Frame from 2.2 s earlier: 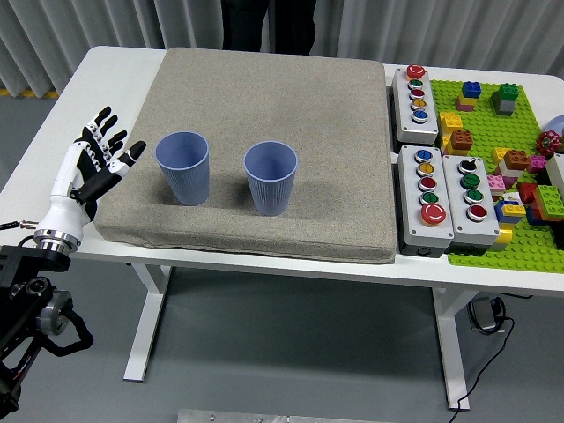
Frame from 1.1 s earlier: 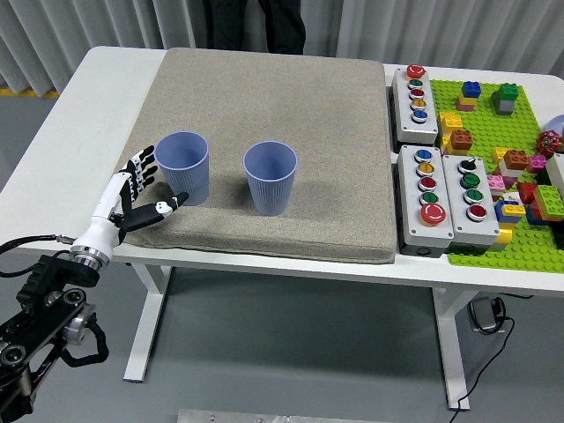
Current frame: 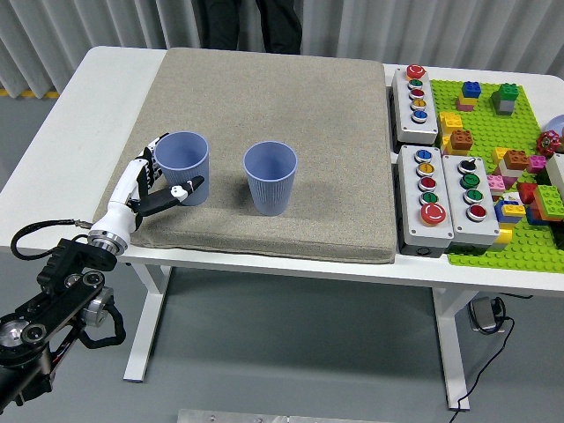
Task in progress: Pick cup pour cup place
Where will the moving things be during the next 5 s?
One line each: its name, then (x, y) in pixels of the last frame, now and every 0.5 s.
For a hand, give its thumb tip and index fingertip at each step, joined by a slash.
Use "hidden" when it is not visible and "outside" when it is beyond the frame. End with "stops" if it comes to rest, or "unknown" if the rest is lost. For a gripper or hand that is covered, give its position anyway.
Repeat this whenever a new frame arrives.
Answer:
blue ribbed plastic cup: (184, 167) (184, 167) (183, 166) (185, 166) (188, 168) (188, 163) (194, 147) (210, 130) (217, 120) (222, 119) (226, 121)
white and black robot hand: (202, 179)/(168, 134) (207, 171)/(173, 128) (210, 168)/(176, 125) (212, 168)/(178, 132) (215, 167)/(184, 142) (216, 165)/(187, 136) (223, 160)/(198, 118) (239, 152)/(220, 102) (245, 151)/(233, 94) (247, 150)/(242, 91) (248, 151)/(246, 94)

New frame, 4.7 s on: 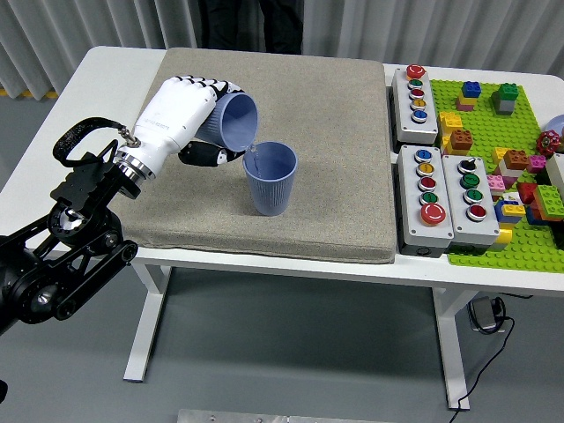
blue ribbed plastic cup: (224, 120) (228, 123) (230, 123) (232, 125) (235, 122) (235, 118) (239, 117) (241, 119) (241, 120) (234, 112) (214, 95)
white and black robot hand: (247, 151)/(244, 93) (249, 152)/(248, 94) (250, 153)/(251, 96) (252, 154)/(252, 98) (253, 151)/(255, 94) (251, 149)/(256, 91) (253, 147)/(260, 88) (253, 149)/(262, 92) (253, 149)/(262, 93) (249, 142)/(255, 84) (241, 125)/(226, 65)

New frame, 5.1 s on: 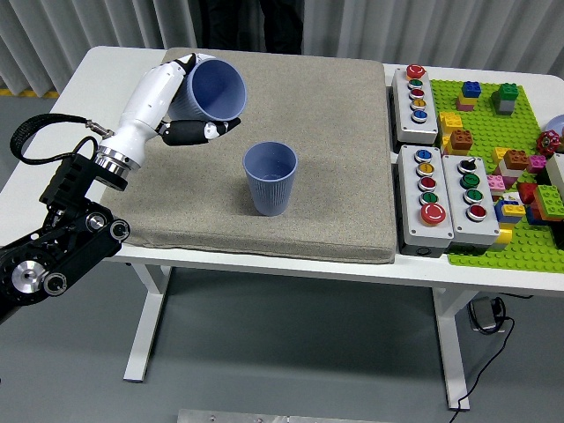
blue ribbed plastic cup: (209, 92) (179, 98) (186, 129) (179, 146) (175, 161) (181, 168) (185, 173) (187, 174) (189, 173) (192, 172) (194, 173)
white and black robot hand: (239, 121)/(219, 61) (211, 99)/(175, 72) (218, 128)/(181, 102) (210, 142)/(172, 118) (206, 155)/(166, 135) (211, 163)/(172, 144) (215, 168)/(177, 148) (217, 169)/(178, 149) (219, 169)/(180, 149) (222, 170)/(183, 146) (226, 175)/(185, 143)

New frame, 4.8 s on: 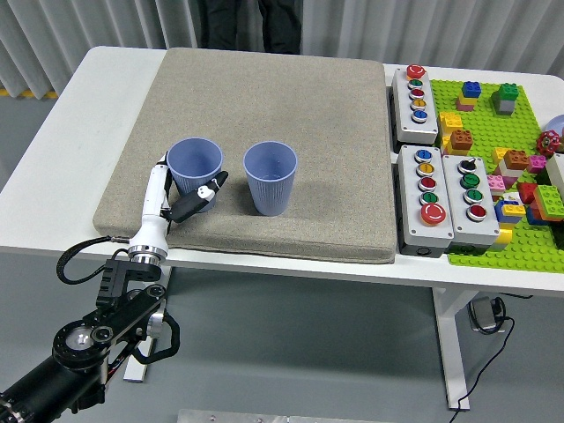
white and black robot hand: (226, 174)/(186, 145) (226, 177)/(184, 141) (225, 179)/(182, 137) (218, 177)/(172, 134) (216, 182)/(171, 135) (209, 173)/(160, 122) (185, 150)/(151, 120) (144, 130)/(139, 119) (136, 127)/(132, 118) (131, 125)/(129, 117) (129, 125)/(128, 117)

